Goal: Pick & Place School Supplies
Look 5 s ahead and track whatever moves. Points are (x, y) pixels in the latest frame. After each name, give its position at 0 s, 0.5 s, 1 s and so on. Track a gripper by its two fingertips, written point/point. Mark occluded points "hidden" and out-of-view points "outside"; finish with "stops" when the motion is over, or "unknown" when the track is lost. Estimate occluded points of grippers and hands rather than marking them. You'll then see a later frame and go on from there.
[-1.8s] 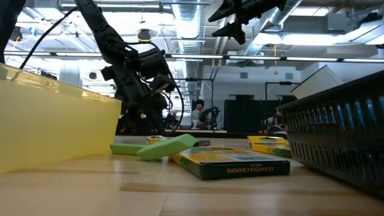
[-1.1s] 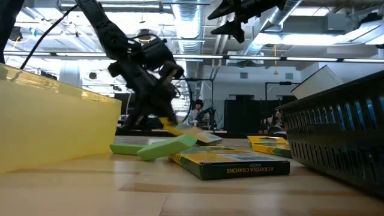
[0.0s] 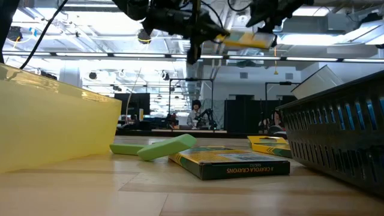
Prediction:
yellow and green crayon box: (246, 40) (247, 33) (247, 26) (248, 17) (247, 12) (246, 13) (247, 12) (256, 12) (309, 12) (368, 39) hidden
robot's left gripper: (229, 34)/(229, 34) (232, 19)/(232, 19) (232, 21)/(232, 21) (233, 10)/(233, 10) (232, 7)/(232, 7) (231, 8)/(231, 8) (231, 8)/(231, 8) (224, 20)/(225, 15) (216, 34)/(217, 26) stops
robot's right gripper: (246, 27)/(248, 41) (257, 9)/(254, 27) outside/(262, 20) (264, 7)/(260, 27) (259, 7)/(256, 27) (257, 4)/(254, 21) (254, 14)/(253, 16) (264, 16)/(263, 18) (314, 9)/(313, 12) outside outside

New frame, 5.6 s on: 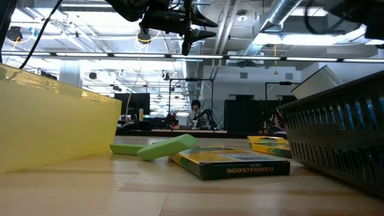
yellow and green crayon box: hidden (276, 13) (145, 9) (89, 26) (47, 46) hidden hidden hidden hidden hidden hidden
robot's left gripper: (216, 34)/(218, 26) (217, 33)/(218, 25) (195, 47)/(196, 41) (179, 27)/(179, 22) (173, 12)/(173, 6) (172, 10)/(172, 5) (172, 12)/(172, 6) (171, 21)/(172, 16) (168, 51)/(169, 46) (169, 76)/(171, 71) (176, 75)/(178, 69)
robot's right gripper: outside (305, 13)/(304, 17) (155, 13)/(154, 16) (60, 2)/(61, 5) (47, 50)/(48, 53) (48, 33)/(53, 63) outside/(56, 15) (102, 16)/(101, 40) (187, 58)/(189, 72) (233, 56)/(233, 69) (278, 92)/(277, 104)

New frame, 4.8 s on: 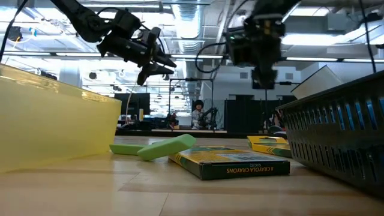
yellow crayon box with hang tab: (275, 146) (275, 146) (275, 146) (275, 146) (275, 146) (275, 146) (276, 146) (278, 146) (278, 146) (267, 136) (211, 98)
robot's left gripper: (174, 72)/(176, 67) (181, 86)/(184, 81) (184, 94)/(187, 89) (173, 109)/(177, 104) (174, 108)/(178, 103) (176, 106)/(180, 101) (176, 106)/(180, 100) (176, 106)/(180, 100) (176, 106)/(180, 100) (181, 100)/(184, 93) (177, 96)/(180, 90)
robot's right gripper: (264, 74)/(264, 87) (274, 96)/(271, 107) (284, 113)/(280, 123) (272, 112)/(268, 123) (279, 135)/(276, 145) (272, 133)/(269, 142) (276, 129)/(273, 139) (284, 136)/(281, 146) (283, 146)/(282, 146) (259, 120)/(259, 120) (221, 75)/(221, 75)

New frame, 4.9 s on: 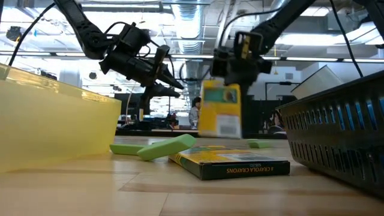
yellow crayon box with hang tab: (220, 109) (174, 53) (118, 35) (64, 31) (37, 43) (37, 61) (37, 76) (35, 82) (33, 87) stops
robot's left gripper: (180, 96)/(183, 90) (169, 96)/(171, 91) (170, 92)/(172, 86) (170, 91)/(172, 85) (170, 91)/(172, 85) (170, 90)/(172, 85) (170, 90)/(172, 84) (176, 77)/(177, 71) (181, 61)/(182, 55) (172, 93)/(174, 88) (163, 94)/(165, 86)
robot's right gripper: (226, 84)/(226, 84) (189, 33)/(189, 33) (148, 15)/(148, 15) (99, 6)/(99, 6) outside outside outside/(78, 13) outside/(96, 12) outside (200, 13)/(197, 29) (206, 10)/(201, 24)

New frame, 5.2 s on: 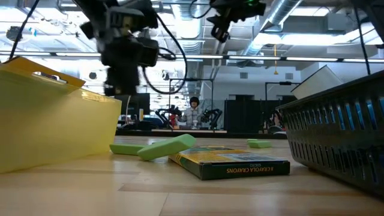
translucent yellow plastic bin: (54, 118) (54, 118) (54, 118) (48, 119) (33, 120) (23, 121) (19, 121) (18, 121) (18, 121) (20, 122) (22, 122)
robot's left gripper: (136, 93)/(138, 85) (71, 49)/(70, 33) (76, 64)/(75, 52) (46, 76)/(43, 59) outside outside outside outside outside outside outside
robot's right gripper: (213, 7)/(209, 19) (223, 4)/(219, 15) (223, 3)/(219, 14) (223, 4)/(219, 15) (224, 4)/(220, 15) (225, 5)/(221, 16) (225, 5)/(221, 16) (225, 6)/(221, 17) (227, 10)/(224, 20) (227, 11)/(224, 22) (225, 13)/(222, 23)

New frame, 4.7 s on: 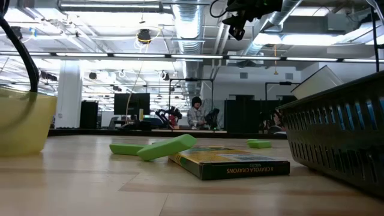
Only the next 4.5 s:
yellow and green crayon box: (228, 161) (228, 161) (228, 161) (228, 161) (228, 161) (228, 161) (228, 161) (228, 161) (230, 163) (235, 166)
green eraser: (167, 147) (167, 147) (167, 147) (167, 147) (167, 147) (167, 147) (167, 147) (167, 147) (165, 149) (161, 155)
robot's left gripper: outside outside/(3, 55) (138, 86)/(141, 79) (196, 86)/(200, 75) (206, 125)/(209, 114) (201, 127)/(205, 111) (194, 145)/(198, 128) (191, 150)/(195, 131) (184, 160)/(189, 145) (180, 172)/(183, 161)

